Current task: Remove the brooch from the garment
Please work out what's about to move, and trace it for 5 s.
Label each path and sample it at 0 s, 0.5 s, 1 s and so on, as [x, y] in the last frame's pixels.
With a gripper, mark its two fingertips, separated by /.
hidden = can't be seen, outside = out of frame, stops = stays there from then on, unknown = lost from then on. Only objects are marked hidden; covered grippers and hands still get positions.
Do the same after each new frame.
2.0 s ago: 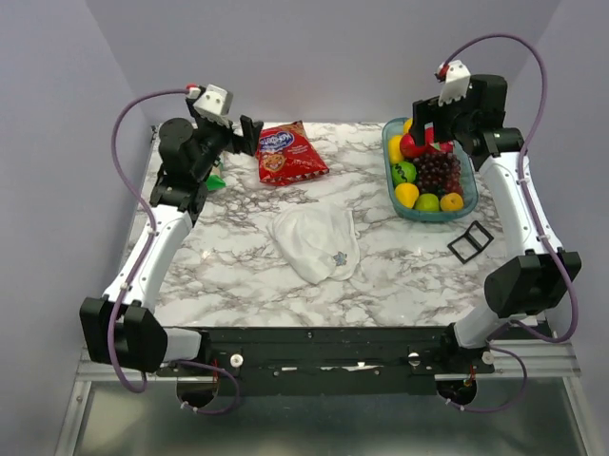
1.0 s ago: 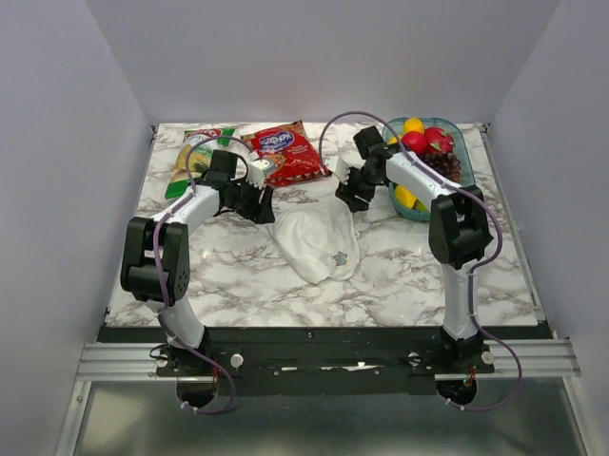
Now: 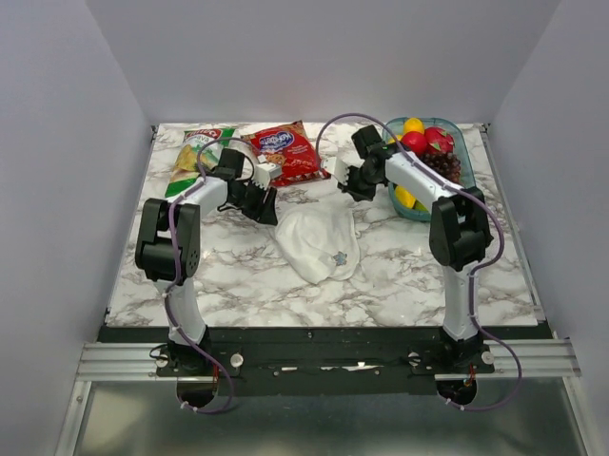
white garment: [317, 241] [317, 241] [317, 241] [310, 224] [296, 185] [307, 227] [310, 239] stops
robot's left gripper: [269, 218]/[277, 223] [273, 223]/[275, 225] [274, 226]/[274, 226] [275, 204]/[275, 204] [260, 149]/[260, 149] [250, 247]/[256, 255] [256, 233]/[263, 239] [262, 223]/[269, 226] [258, 246]/[267, 250] [262, 253]/[269, 256] [267, 258]/[270, 260]
robot's right gripper: [356, 200]/[356, 200] [351, 203]/[352, 193] [345, 216]/[346, 209] [347, 195]/[347, 195] [364, 142]/[364, 142] [379, 242]/[379, 242] [369, 234]/[372, 224] [354, 212]/[357, 203] [337, 206]/[340, 196] [338, 210]/[339, 207] [339, 190]/[339, 190]

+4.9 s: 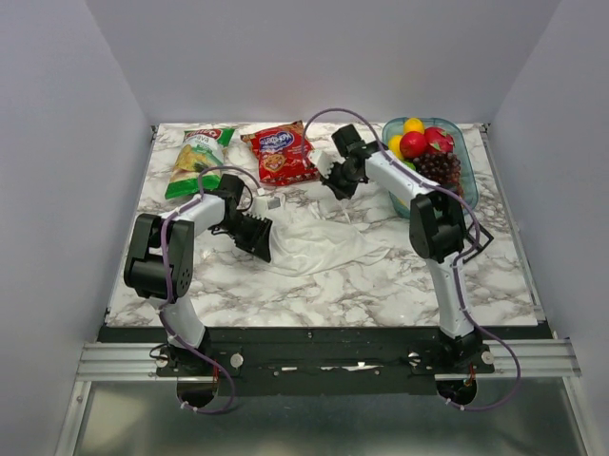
white garment: [310, 239] [320, 226] [322, 224] [322, 224] [314, 210] [293, 202] [291, 207] [290, 209] [284, 205] [256, 196] [225, 202]
robot's left gripper: [266, 257]/[271, 260] [267, 257]/[273, 260] [278, 257]/[283, 261] [287, 257]/[287, 257] [247, 207]/[247, 207] [233, 220]/[233, 220] [235, 233]/[235, 233] [233, 232]/[233, 232] [230, 225]/[230, 225] [207, 171]/[207, 171] [207, 160]/[207, 160]
robot's right gripper: [338, 197]/[338, 197] [342, 166]/[342, 166] [342, 169]/[342, 169] [342, 169]/[342, 169] [356, 149]/[356, 149] [358, 163]/[364, 155] [345, 225]/[344, 214] [336, 240]/[332, 232] [337, 225]/[337, 225] [352, 130]/[352, 130] [344, 162]/[345, 156]

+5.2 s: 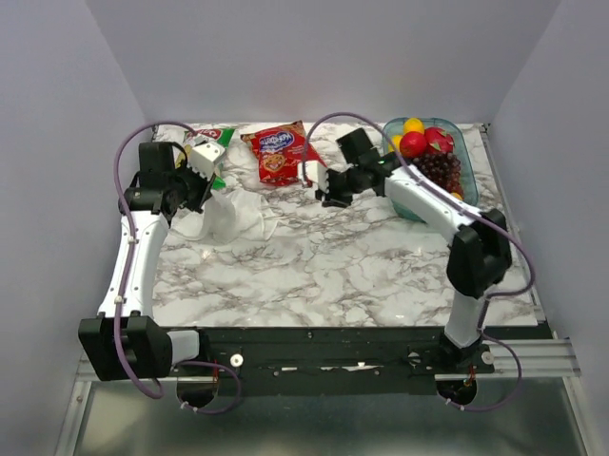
white garment: [225, 217] [226, 219] [233, 221] [262, 230] [297, 239] [297, 239] [298, 239] [303, 228] [306, 199] [305, 175] [311, 245]
star-shaped brooch: hidden hidden hidden hidden hidden hidden hidden [319, 256] [338, 229] hidden hidden
robot's left gripper: [211, 194]/[211, 194] [221, 215]/[221, 215] [220, 209]/[220, 209] [226, 230]/[226, 230] [245, 243]/[245, 243] [253, 247]/[253, 247] [253, 246]/[253, 246] [249, 223]/[249, 223] [235, 179]/[235, 179] [210, 143]/[210, 143] [214, 206]/[214, 206]
robot's right gripper: [323, 204]/[323, 198] [298, 216]/[298, 210] [296, 219]/[296, 218] [356, 261]/[356, 261] [334, 230]/[334, 223] [344, 258]/[345, 251] [346, 256]/[346, 256] [345, 207]/[345, 207] [383, 148]/[383, 148] [421, 111]/[421, 111] [444, 181]/[444, 181]

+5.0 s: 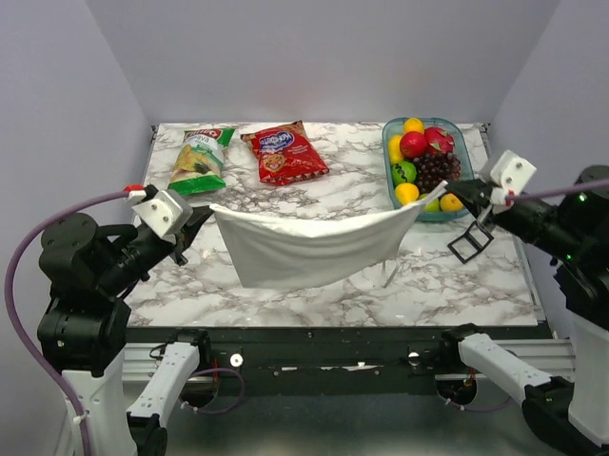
white garment: [311, 245] [306, 285] [297, 251] [295, 236] [295, 236] [296, 237] [301, 239] [306, 241] stops
star-shaped brooch: hidden [359, 305] [351, 265] [347, 244] [347, 244] hidden hidden [355, 248] [355, 248] [355, 248] hidden
robot's left gripper: [214, 206]/[214, 206] [237, 222]/[237, 222] [236, 202]/[238, 202] [229, 187]/[239, 193] [250, 253]/[254, 257] [246, 267]/[250, 270] [238, 268]/[242, 271] [247, 237]/[251, 242] [265, 241]/[270, 244] stops
robot's right gripper: [444, 181]/[444, 181] [394, 209]/[394, 209] [360, 175]/[362, 172] [377, 212]/[382, 201] [373, 236]/[376, 225] [376, 249]/[378, 240] [402, 264]/[406, 256] [396, 248]/[399, 238] [356, 245]/[358, 231] [354, 254]/[354, 235] [354, 255]/[352, 234]

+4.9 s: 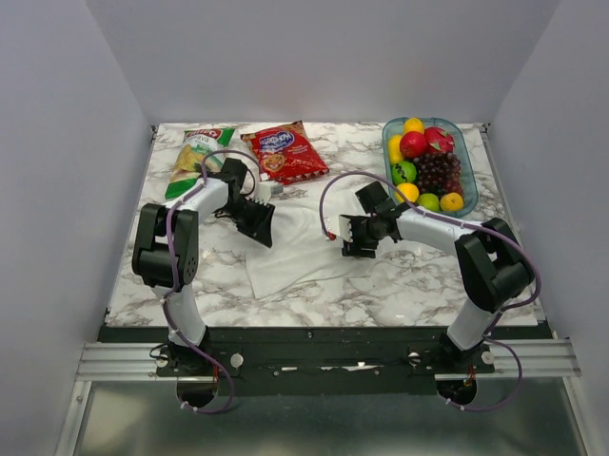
robot's left gripper: [267, 243]/[272, 245] [267, 242]/[273, 244] [268, 242]/[273, 244] [268, 242]/[273, 244] [268, 242]/[273, 244] [268, 242]/[273, 244] [269, 242]/[274, 244] [275, 237]/[279, 240] [285, 236]/[290, 239] [302, 233]/[305, 236] [307, 235]/[310, 240]
robot's right gripper: [354, 255]/[352, 235] [355, 251]/[354, 232] [354, 244]/[352, 228] [355, 251]/[352, 236] [350, 240]/[349, 227] [348, 233]/[348, 227] [346, 232]/[346, 226] [341, 231]/[341, 231] [347, 235]/[347, 235] [349, 239]/[349, 239] [338, 244]/[338, 244]

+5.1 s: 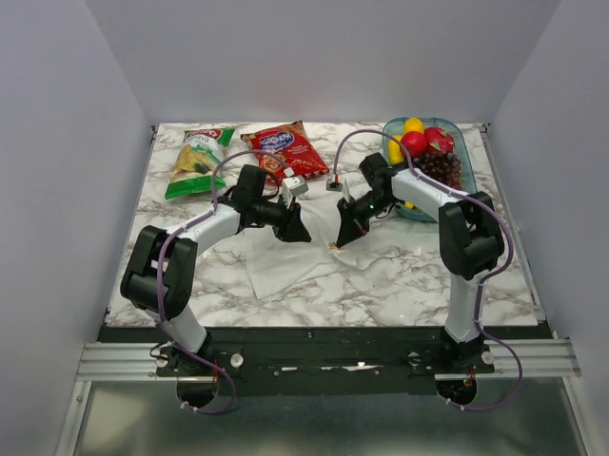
white garment: [307, 241] [307, 241] [307, 241] [311, 241] [322, 241] [325, 241] [325, 241] [325, 241] [321, 244] [311, 252] [308, 252]
star-shaped brooch: [333, 246] [332, 246] [333, 245] [352, 240] [374, 238] [380, 239] [380, 239] [381, 240] [381, 246] [375, 262] [374, 262]
robot's left gripper: [309, 234]/[312, 239] [323, 237]/[324, 240] [330, 235]/[331, 237] [318, 242]/[319, 245] [316, 241]/[317, 245] [306, 241]/[308, 244] [299, 247]/[302, 250] [295, 252]/[297, 254] [282, 254]/[285, 257] [273, 258]/[276, 261] [297, 230]/[298, 234]
robot's right gripper: [337, 245]/[337, 245] [336, 244]/[336, 244] [336, 243]/[336, 243] [355, 232]/[355, 232] [375, 236]/[375, 236] [379, 236]/[379, 236] [377, 237]/[377, 237] [381, 238]/[381, 238] [377, 244]/[377, 244] [374, 264]/[373, 261] [382, 242]/[383, 230]

